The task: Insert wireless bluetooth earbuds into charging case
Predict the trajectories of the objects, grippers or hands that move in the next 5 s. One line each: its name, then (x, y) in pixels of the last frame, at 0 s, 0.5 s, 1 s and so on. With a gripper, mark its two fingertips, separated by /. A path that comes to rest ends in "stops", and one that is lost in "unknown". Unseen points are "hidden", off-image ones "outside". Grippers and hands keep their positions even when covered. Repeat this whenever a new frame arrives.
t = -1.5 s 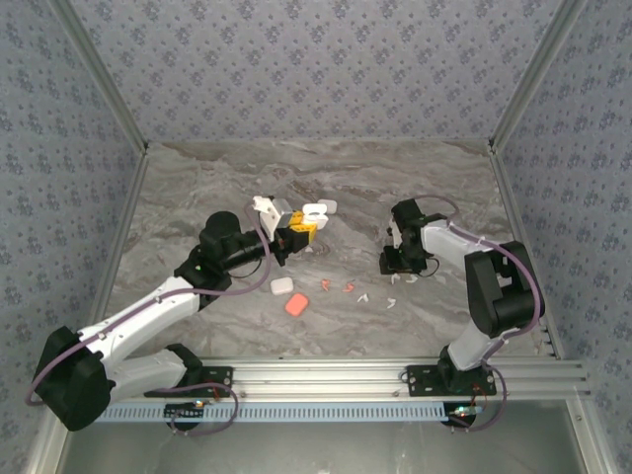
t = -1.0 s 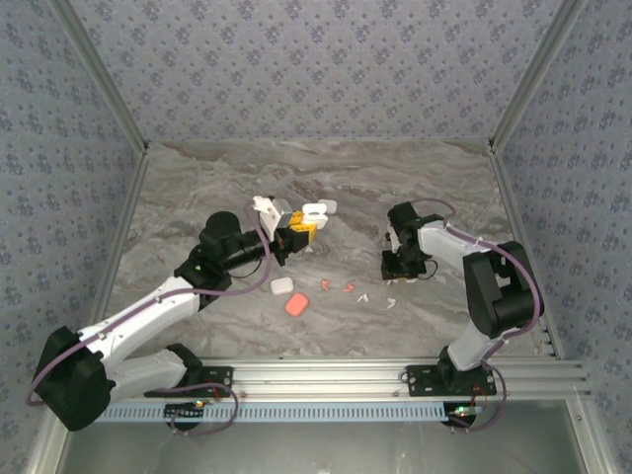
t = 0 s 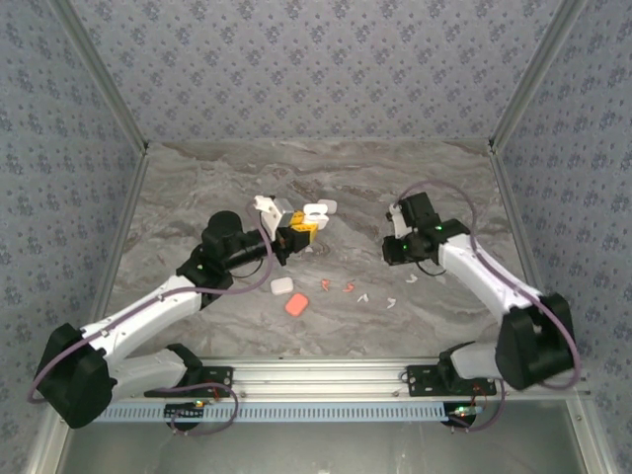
robot's left gripper: (313, 217)/(316, 221) (322, 221)/(326, 225) (328, 226)/(331, 230) (328, 226)/(331, 231) (328, 226)/(331, 231) (328, 225)/(331, 229) (322, 222)/(326, 227) stops
robot's right gripper: (385, 254)/(389, 253) (355, 212)/(358, 209) (326, 215)/(329, 212) (326, 217)/(329, 214) (324, 222)/(327, 219) (323, 225)/(334, 213) (387, 212)/(406, 211) (408, 267)/(421, 271) (408, 274)/(417, 277) (407, 274)/(415, 277) (405, 276)/(411, 278)

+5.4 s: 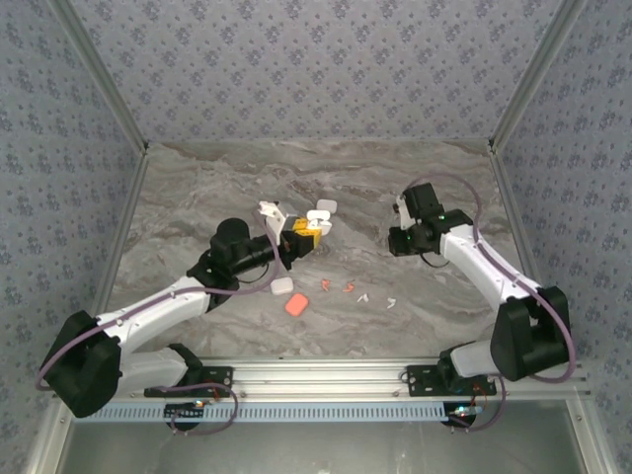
white charging case: (319, 222) (324, 233) (325, 233) (326, 233) (327, 233) (327, 233) (326, 230) (323, 219) (317, 199) (313, 188) (313, 189)
white earbud: (314, 225) (319, 233) (320, 233) (321, 232) (322, 232) (322, 232) (321, 229) (318, 220) (312, 203) (308, 193) (308, 194)
white earbud: hidden hidden hidden (333, 228) (332, 230) (330, 233) (331, 230) (329, 219) (323, 199) (319, 188) (318, 191)
robot's left gripper: (316, 223)/(320, 227) (321, 232)/(324, 236) (326, 232)/(328, 236) (326, 233)/(328, 237) (326, 233)/(328, 237) (326, 233)/(328, 238) (325, 230)/(328, 235) (320, 220)/(323, 225) (311, 198)/(316, 204) (311, 189)/(316, 196) (312, 190)/(316, 196)
robot's right gripper: (391, 246)/(397, 245) (357, 214)/(362, 209) (339, 222)/(343, 215) (335, 223)/(339, 215) (333, 228)/(337, 221) (329, 232)/(333, 224) (337, 222)/(349, 203) (353, 202)/(368, 191) (338, 185)/(359, 172) (316, 181)/(341, 165) (318, 179)/(345, 165)

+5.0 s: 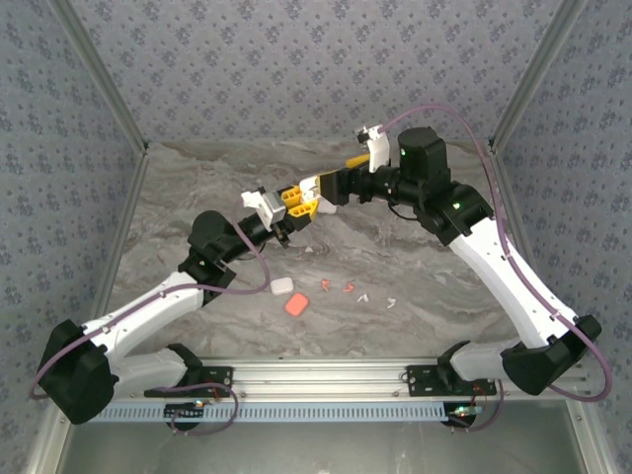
white charging case: (313, 189) (313, 189) (314, 188) (316, 187) (317, 187) (320, 188) (319, 188) (310, 190) (301, 192) (297, 202) (294, 213)
robot's left gripper: (312, 190)/(316, 196) (312, 190)/(316, 197) (312, 188)/(317, 195) (314, 188)/(318, 194) (313, 187)/(318, 194) (319, 192)/(323, 199) (321, 192)/(324, 198) (323, 192)/(327, 198) (305, 186)/(309, 189) (288, 211)/(292, 210) (294, 211)/(299, 209)
robot's right gripper: (318, 179)/(344, 165) (319, 182)/(345, 168) (321, 183)/(348, 168) (324, 185)/(351, 171) (329, 186)/(357, 172) (330, 188)/(345, 175) (318, 199)/(326, 184) (328, 204)/(344, 187) (362, 194)/(394, 184) (364, 203)/(397, 197) (365, 204)/(398, 198)

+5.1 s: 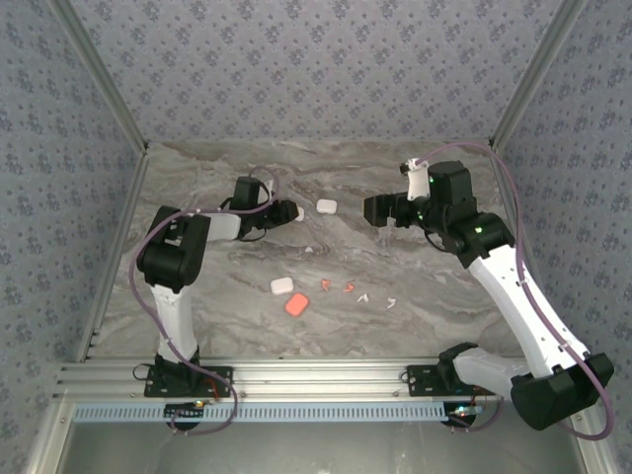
white charging case: (282, 286) (282, 286) (282, 286) (282, 286) (282, 286) (282, 286) (282, 285) (282, 284) (295, 266) (317, 237) (326, 223)
robot's left gripper: (292, 211)/(300, 208) (286, 209)/(304, 202) (264, 196)/(290, 191) (235, 206)/(264, 200) (217, 225)/(243, 212) (217, 228)/(243, 213) (214, 228)/(240, 213) (214, 229)/(240, 214) (217, 230)/(243, 216) (262, 217)/(280, 213) (310, 218)/(320, 221)
robot's right gripper: (365, 204)/(398, 198) (369, 206)/(403, 200) (377, 207)/(410, 202) (366, 215)/(395, 206) (317, 280)/(329, 248) (283, 291)/(282, 264) (282, 297)/(280, 277) (285, 293)/(283, 278) (290, 283)/(289, 269) (324, 237)/(328, 221) (325, 227)/(330, 211)

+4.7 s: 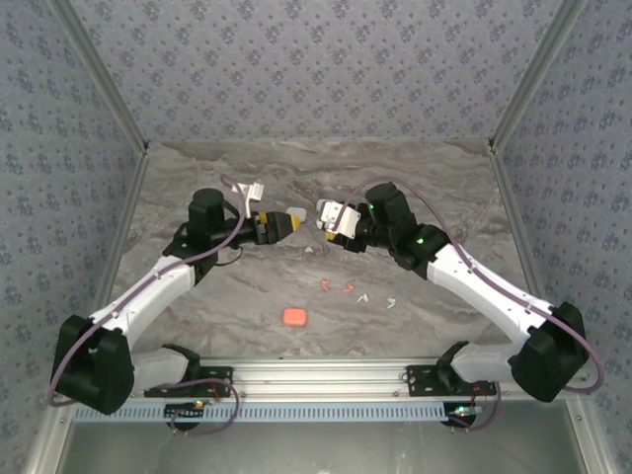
white charging case: (327, 225) (326, 222) (324, 219) (323, 216) (324, 219) (324, 222) (325, 224) (324, 222) (322, 220) (322, 219) (310, 219)
robot's left gripper: (284, 216)/(299, 217) (318, 217)/(326, 221) (325, 220)/(328, 221) (320, 215)/(323, 217) (323, 221)/(325, 226) (322, 221)/(325, 225) (322, 221)/(324, 226) (321, 221)/(324, 226) (319, 218)/(322, 223) (320, 220)/(323, 225) (307, 222)/(310, 227)
robot's right gripper: (326, 231)/(331, 215) (325, 227)/(330, 211) (323, 231)/(327, 214) (340, 230)/(354, 197) (334, 228)/(348, 197) (332, 218)/(346, 189) (333, 216)/(348, 186) (330, 228)/(343, 195) (328, 220)/(341, 192) (329, 211)/(343, 183) (347, 212)/(367, 190)

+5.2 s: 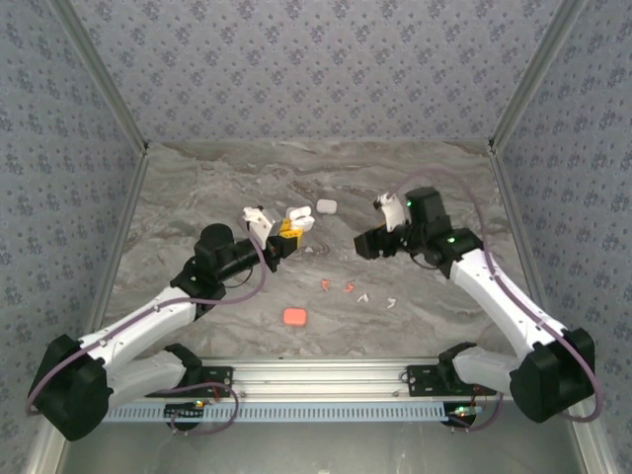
white charging case: (301, 219) (298, 216) (298, 216) (298, 217) (303, 220) (314, 227) (319, 230) (319, 230) (319, 229) (317, 227) (316, 224)
white earbud: (362, 297) (362, 297) (362, 297) hidden (358, 268) (342, 223) (321, 225) (315, 230) stops
robot's left gripper: (298, 222)/(302, 226) (295, 219)/(299, 224) (295, 220)/(299, 224) (295, 220)/(299, 224) (297, 222)/(301, 226) (312, 229)/(315, 233) (317, 231)/(320, 236) (317, 231)/(320, 236) (317, 231)/(320, 236) (313, 228)/(316, 233) (312, 226)/(315, 231)
robot's right gripper: (353, 242)/(370, 232) (354, 295)/(368, 293) (356, 297)/(367, 296) (359, 297)/(367, 296) (359, 274)/(364, 272) (343, 212)/(348, 207) (321, 221)/(325, 215) (314, 226)/(318, 220) (311, 233)/(322, 216) (362, 230)/(379, 224) (383, 296)/(399, 297)

